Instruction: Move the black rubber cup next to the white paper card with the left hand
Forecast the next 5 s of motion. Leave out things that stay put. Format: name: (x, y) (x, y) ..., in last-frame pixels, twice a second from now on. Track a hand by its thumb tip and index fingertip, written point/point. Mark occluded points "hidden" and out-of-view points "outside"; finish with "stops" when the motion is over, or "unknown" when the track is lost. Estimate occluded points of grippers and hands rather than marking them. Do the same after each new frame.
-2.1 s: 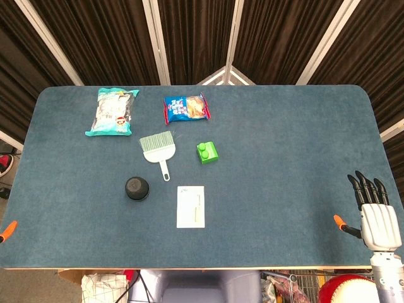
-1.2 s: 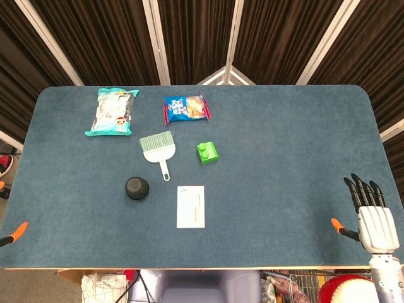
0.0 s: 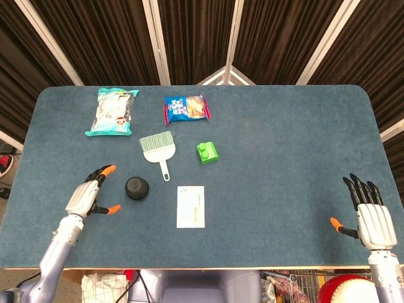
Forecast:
black cup: (137, 188) (137, 188) (137, 188) (138, 189) (138, 192) (138, 192) (138, 192) (138, 192) (139, 190) (137, 186) (138, 178)
black round cup base: (138, 189) (138, 189) (138, 189) (139, 190) (139, 193) (138, 193) (138, 193) (138, 193) (140, 192) (138, 187) (139, 180)
left robot hand: (120, 206)/(115, 167) (136, 206)/(133, 169) (143, 206)/(140, 169) (145, 205)/(141, 169) (141, 205)/(137, 168) (138, 205)/(133, 167) (138, 208)/(135, 171) (139, 206)/(136, 171) (141, 204)/(138, 170) (140, 200)/(137, 167) (142, 193)/(137, 159)
right robot hand: (331, 218)/(343, 177) (331, 219)/(343, 178) (331, 218)/(343, 178) (330, 219)/(342, 178) (329, 219)/(341, 179) (327, 219)/(338, 179) stops

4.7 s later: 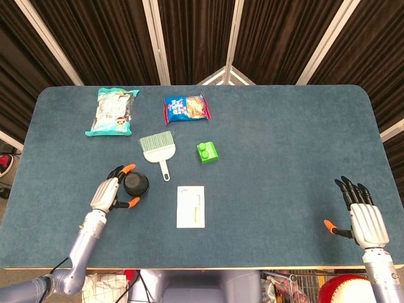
black cup: (136, 184) (139, 175) (137, 173) (140, 169) (139, 170) (135, 172) (141, 168) (139, 179) (139, 186) stops
black round cup base: (136, 185) (140, 176) (138, 174) (141, 170) (140, 170) (136, 173) (142, 169) (140, 180) (140, 187) stops
left robot hand: (139, 198)/(135, 165) (143, 190)/(139, 155) (141, 189)/(138, 153) (145, 186)/(141, 149) (144, 186)/(139, 150) (139, 189)/(135, 153) (146, 186)/(142, 145) (142, 194)/(140, 160) (142, 200)/(139, 169) (140, 201)/(139, 173) (139, 199)/(140, 173)

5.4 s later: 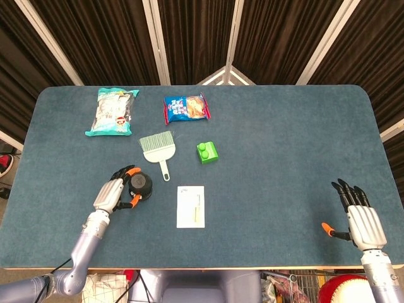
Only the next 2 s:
black cup: (140, 183) (160, 177) (173, 188) (171, 194) (170, 194)
left robot hand: (140, 195)/(140, 169) (159, 189)/(160, 163) (170, 199)/(174, 174) (169, 206)/(173, 178) (161, 209)/(163, 170)

